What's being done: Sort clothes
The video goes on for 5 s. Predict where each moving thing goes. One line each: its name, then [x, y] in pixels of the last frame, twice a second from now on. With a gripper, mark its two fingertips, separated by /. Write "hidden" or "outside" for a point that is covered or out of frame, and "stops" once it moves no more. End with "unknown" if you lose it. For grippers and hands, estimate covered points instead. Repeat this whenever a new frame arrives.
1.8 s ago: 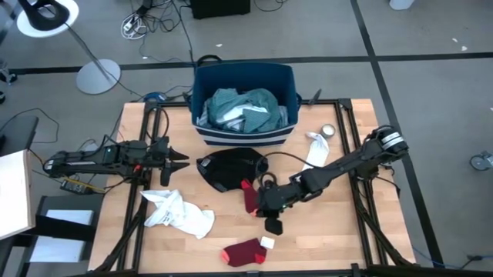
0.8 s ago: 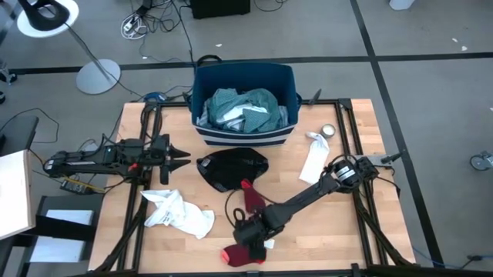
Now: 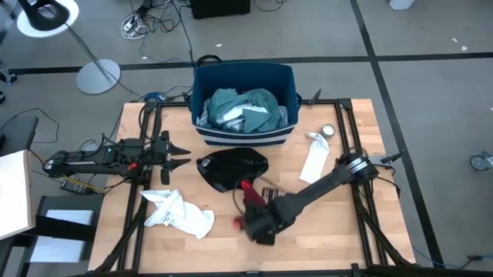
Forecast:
red sock with white tag: [253, 221] [253, 137] [267, 99] [277, 109] stops
red sock: [253, 198] [253, 198] [253, 198] [253, 198] [253, 198] [250, 177] [245, 151] [257, 103] [269, 98] [277, 105] [277, 105]
robot's right gripper: [261, 217]/[261, 217] [251, 135]/[251, 135] [260, 88]/[262, 86] [267, 127]/[270, 119] [250, 174]/[252, 169] [250, 192]/[251, 189] [247, 159]/[247, 159] [257, 84]/[258, 83] [268, 101]/[271, 96] [242, 156]/[244, 149] [233, 176]/[234, 170]

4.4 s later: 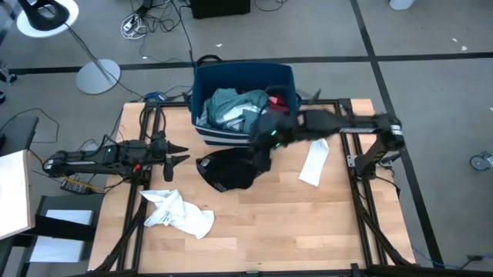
black garment: [232, 168] [232, 168] [231, 169] [243, 139] [263, 100] [262, 113] stops
white garment: [179, 213] [179, 213] [179, 213] [179, 213] [179, 213] [179, 213] [179, 213] [179, 213] [179, 213] [179, 213] [192, 216]
robot's left gripper: [189, 150]/[190, 156] [188, 150]/[190, 157] [188, 150]/[190, 157] [189, 150]/[190, 157] [189, 150]/[190, 157] [189, 150]/[190, 157] [191, 156]/[192, 162] [189, 168]/[191, 173] [172, 187]/[176, 191] [173, 193]/[177, 198] [187, 195]/[188, 195]
robot's right gripper: [249, 148]/[251, 141] [233, 176]/[234, 170] [234, 172]/[234, 172] [244, 124]/[244, 124] [272, 54]/[272, 54] [264, 91]/[267, 87] [289, 107]/[295, 99] [306, 134]/[311, 126] [306, 165]/[312, 158] [299, 174]/[304, 167] [293, 178]/[298, 170]

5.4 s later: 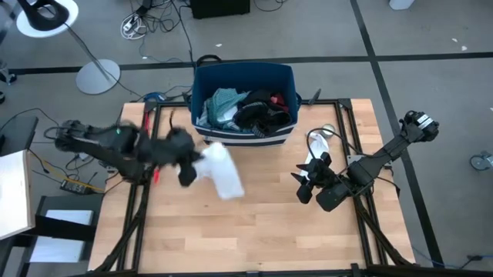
white garment: [216, 168] [215, 105] [240, 102] [243, 107] [246, 111] stops
white sock: [315, 159] [315, 159] [315, 159] [315, 159] [315, 159] [315, 159] [315, 159] [315, 158] [314, 148] [297, 112] [268, 94]
robot's left gripper: [204, 159]/[204, 159] [212, 65]/[212, 65] [244, 72]/[244, 73] [260, 111]/[261, 113] [260, 118]/[262, 121] [253, 104]/[254, 109] [226, 124]/[225, 130] [211, 153]/[210, 159] [195, 160]/[196, 164] [203, 170]/[204, 175] [207, 165]/[208, 169]
robot's right gripper: [292, 174]/[297, 166] [291, 171]/[296, 164] [292, 171]/[297, 164] [291, 172]/[296, 165] [290, 173]/[295, 165] [301, 168]/[307, 164] [307, 175]/[313, 172] [313, 170]/[317, 168] [314, 157]/[314, 157] [311, 108]/[311, 108] [265, 74]/[265, 73]

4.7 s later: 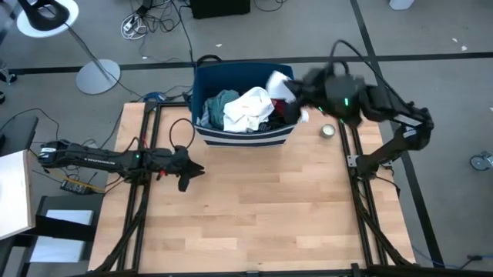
white sock: [287, 93] [258, 94] [259, 104] stops
robot's left gripper: [204, 169]/[205, 173] [207, 165]/[208, 169] [206, 167]/[206, 172] [203, 161]/[203, 167] [197, 159]/[198, 164] [195, 154]/[195, 159] stops
robot's right gripper: [289, 84]/[289, 84] [257, 93]/[259, 90] [264, 99]/[270, 91] [297, 146]/[300, 135] [291, 166]/[293, 157] [295, 164]/[296, 155] [300, 164]/[301, 156] [308, 158]/[309, 149] [302, 164]/[303, 155] stops

